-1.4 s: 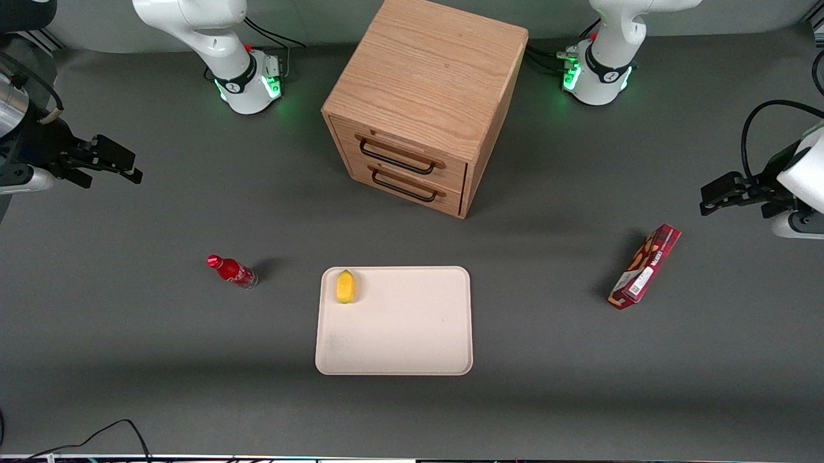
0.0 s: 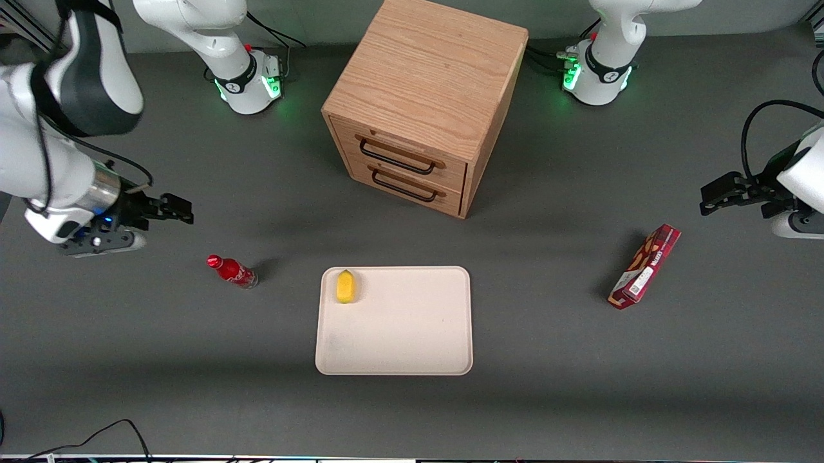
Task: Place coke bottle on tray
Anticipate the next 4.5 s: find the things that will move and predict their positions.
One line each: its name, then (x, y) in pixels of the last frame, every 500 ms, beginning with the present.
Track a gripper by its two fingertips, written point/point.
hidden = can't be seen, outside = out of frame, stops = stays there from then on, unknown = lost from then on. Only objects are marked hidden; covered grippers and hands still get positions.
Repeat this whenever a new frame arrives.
red coke bottle: (233, 271) (233, 271) (233, 271) (233, 271) (223, 267) (177, 245) (193, 254) (257, 295) (320, 336) (330, 342)
gripper: (150, 226)/(191, 220) (183, 244)/(219, 237) (194, 262)/(228, 255) (211, 267)/(229, 263) (204, 265)/(217, 263) (136, 232)/(152, 230) (180, 265)/(196, 262) (290, 324)/(303, 321) (313, 338)/(326, 335) (306, 342)/(335, 335)

